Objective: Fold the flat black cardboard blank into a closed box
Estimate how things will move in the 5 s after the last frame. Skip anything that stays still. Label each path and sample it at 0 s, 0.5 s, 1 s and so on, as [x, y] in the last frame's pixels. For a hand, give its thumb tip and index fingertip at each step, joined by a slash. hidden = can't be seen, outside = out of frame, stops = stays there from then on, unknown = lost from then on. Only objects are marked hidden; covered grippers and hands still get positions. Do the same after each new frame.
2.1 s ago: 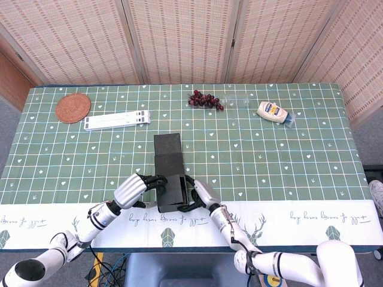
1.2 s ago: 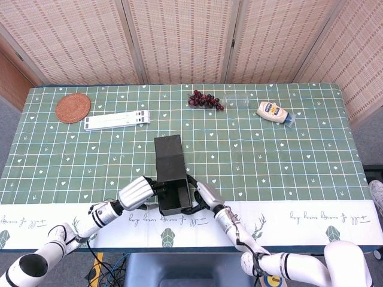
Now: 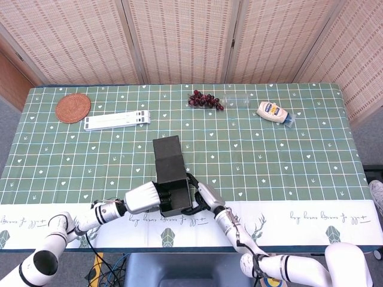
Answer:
black cardboard box: [171, 178] [175, 171] [174, 168] [165, 167] [164, 170] [164, 170] [165, 169] [167, 165] [168, 165] [168, 164] [165, 162]
left robot hand: [160, 207]/[171, 198] [156, 205]/[166, 191] [143, 199]/[156, 185] [134, 195]/[140, 171] [128, 199]/[124, 159] [135, 208]/[127, 168] [149, 207]/[141, 169] [154, 201]/[145, 164] [158, 201]/[151, 165] [162, 199]/[153, 165] [159, 199]/[149, 166]
right robot hand: [181, 212]/[186, 173] [183, 204]/[190, 167] [180, 202]/[187, 165] [173, 200]/[180, 166] [181, 205]/[185, 164] [199, 188]/[205, 141] [207, 187]/[216, 139] [214, 187]/[224, 139] [218, 187]/[228, 140] [221, 184]/[231, 141] [218, 179]/[225, 145]

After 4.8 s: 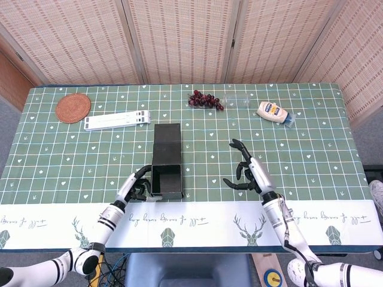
black cardboard box: [167, 163] [162, 160] [176, 169] [175, 182] [170, 186] [165, 180] [161, 182] [161, 181] [160, 177] stops
left robot hand: [162, 197]/[152, 167] [154, 200]/[145, 165] [163, 210]/[158, 172] [163, 208]/[159, 173] [157, 200]/[154, 167] [151, 192]/[147, 158] [148, 199]/[144, 160] [138, 197]/[126, 160] [122, 198]/[112, 157] [116, 199]/[106, 157] [111, 198]/[101, 155]
right robot hand: [223, 179]/[230, 144] [209, 178]/[218, 146] [193, 170]/[196, 140] [173, 167]/[176, 139] [160, 174]/[161, 149] [157, 186]/[154, 160] [159, 190]/[151, 161] [167, 189]/[154, 161] [172, 189]/[157, 165] [171, 186]/[157, 169] [174, 186]/[161, 169]

